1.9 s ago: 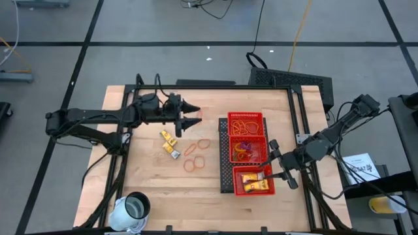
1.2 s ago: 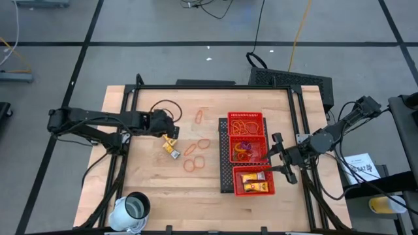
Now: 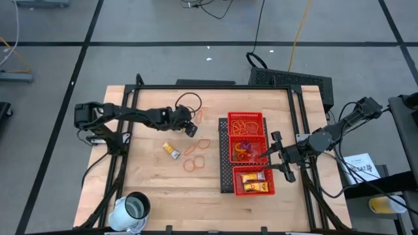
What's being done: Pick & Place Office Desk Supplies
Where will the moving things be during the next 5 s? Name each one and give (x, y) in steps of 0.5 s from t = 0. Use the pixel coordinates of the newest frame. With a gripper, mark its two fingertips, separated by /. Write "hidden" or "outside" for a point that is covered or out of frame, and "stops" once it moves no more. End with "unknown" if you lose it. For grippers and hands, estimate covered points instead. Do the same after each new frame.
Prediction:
yellow glue tube: hidden (176, 127) (178, 135) (179, 135) hidden hidden (199, 126) (207, 129) (220, 133) (224, 132) (224, 132)
robot's left gripper: (185, 120)/(193, 125) (163, 114)/(172, 119) (165, 125)/(174, 130) (172, 135)/(179, 142) (173, 136)/(181, 143) (175, 138)/(179, 141) (192, 129)/(194, 132) (208, 134)/(208, 138) (219, 130)/(219, 135) (221, 126)/(221, 131) (220, 127)/(220, 131)
robot's right gripper: (262, 167)/(259, 158) (262, 167)/(259, 158) (262, 167)/(259, 158) (260, 163)/(257, 154) (258, 161)/(256, 152) (258, 161)/(256, 152) (255, 155)/(253, 146) (239, 141)/(239, 133) (230, 134)/(230, 127) (225, 137)/(225, 128) (223, 133)/(223, 129)

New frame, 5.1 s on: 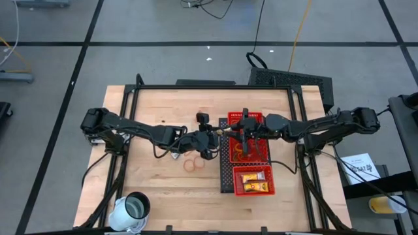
yellow glue tube: (224, 132) (234, 147) (245, 161) (254, 173) (261, 171) (263, 169) (263, 169) (263, 169) (263, 169) (255, 173) (255, 172)
robot's left gripper: (220, 127)/(220, 132) (218, 123)/(220, 133) (197, 110)/(202, 121) (190, 105)/(196, 114) (190, 105)/(197, 114) (190, 105)/(197, 114) (190, 105)/(197, 114) (190, 105)/(196, 115) (190, 105)/(196, 115) (190, 106)/(196, 115) (187, 128)/(191, 137)
robot's right gripper: (223, 133)/(223, 130) (227, 131)/(227, 129) (249, 153)/(249, 151) (260, 174)/(260, 172) (270, 174)/(267, 169) (272, 175)/(268, 165) (263, 160)/(262, 153) (273, 153)/(273, 153) (275, 161)/(275, 161) (269, 176)/(269, 176) (268, 175)/(268, 175)

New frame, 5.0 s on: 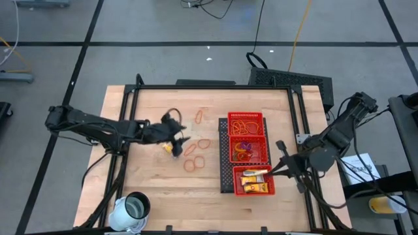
yellow glue tube: (171, 150) (171, 150) hidden hidden hidden (178, 145) hidden (193, 133) (193, 127) (194, 125) hidden
robot's left gripper: (187, 128)/(191, 137) (175, 141)/(175, 151) (171, 144)/(170, 154) (178, 132)/(182, 141) (173, 134)/(180, 140) (164, 137)/(171, 144) (174, 141)/(180, 148) (187, 134)/(194, 140) (189, 122)/(191, 131) (189, 124)/(191, 133) (189, 126)/(190, 128)
robot's right gripper: (268, 175)/(268, 175) (264, 171)/(264, 171) (265, 169)/(265, 169) (265, 169)/(265, 169) (265, 169)/(265, 169) (265, 169)/(265, 169) (265, 169)/(265, 169) (265, 169)/(265, 169) (265, 169)/(265, 169) (265, 169)/(265, 169) (263, 166)/(263, 166)

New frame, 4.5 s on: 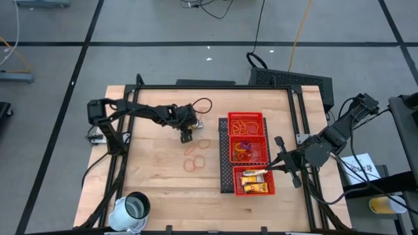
yellow glue tube: (194, 125) hidden hidden (199, 169) (199, 169) (199, 170) (198, 165) (199, 144) (211, 137) (228, 146) (228, 145)
robot's left gripper: (189, 124)/(191, 133) (189, 126)/(190, 128) (208, 125)/(208, 130) (210, 140)/(210, 144) (198, 158)/(197, 163) (198, 163)/(196, 173) (196, 164)/(195, 172) (195, 146)/(195, 151) (206, 126)/(208, 132) (223, 140)/(223, 146) (225, 140)/(224, 147)
robot's right gripper: (265, 169)/(265, 169) (263, 166)/(263, 166) (251, 152)/(251, 149) (240, 141)/(242, 129) (240, 142)/(242, 129) (240, 142)/(242, 130) (240, 142)/(242, 130) (238, 141)/(240, 129) (231, 140)/(232, 128) (236, 145)/(237, 133) (233, 152)/(233, 137)

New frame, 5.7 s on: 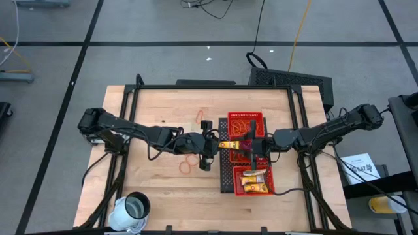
yellow glue tube: (228, 145) (242, 159) (255, 172) (260, 179) (258, 182) stops
robot's left gripper: (225, 140)/(224, 147) (218, 135)/(218, 148) (213, 121)/(215, 133) (213, 113)/(217, 123) (213, 113)/(217, 123) (206, 113)/(211, 122) (195, 117)/(202, 122) (198, 118)/(205, 122) (192, 122)/(197, 124) (195, 124)/(195, 124) (210, 120)/(210, 120)
robot's right gripper: (230, 148)/(230, 141) (235, 147)/(235, 143) (263, 172)/(261, 168) (264, 182)/(261, 177) (268, 189)/(261, 178) (273, 159)/(271, 147) (271, 149)/(272, 139) (273, 147)/(274, 137) (273, 147)/(273, 137) (273, 147)/(273, 137) (271, 143)/(272, 134)

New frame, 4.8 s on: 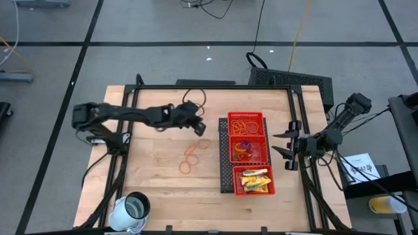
orange rubber band: hidden (216, 127) (217, 129) (218, 129) (218, 129) (222, 130) (232, 133) (238, 136) (238, 136) (235, 135) (242, 129)
robot's left gripper: (202, 119)/(202, 119) (218, 130)/(218, 130) (218, 133)/(218, 133) (218, 133)/(218, 133) (218, 132)/(218, 132) (218, 132)/(218, 132) (229, 135)/(229, 135) (236, 140)/(236, 140) (236, 140)/(236, 140) (233, 132)/(232, 136) (214, 113)/(216, 120)
robot's right gripper: (273, 146)/(273, 137) (265, 137)/(267, 128) (249, 138)/(251, 130) (248, 137)/(250, 129) (248, 137)/(250, 129) (249, 137)/(250, 128) (243, 131)/(244, 122) (234, 133)/(235, 124) (234, 131)/(235, 129) (234, 131)/(234, 131) (243, 120)/(243, 120)

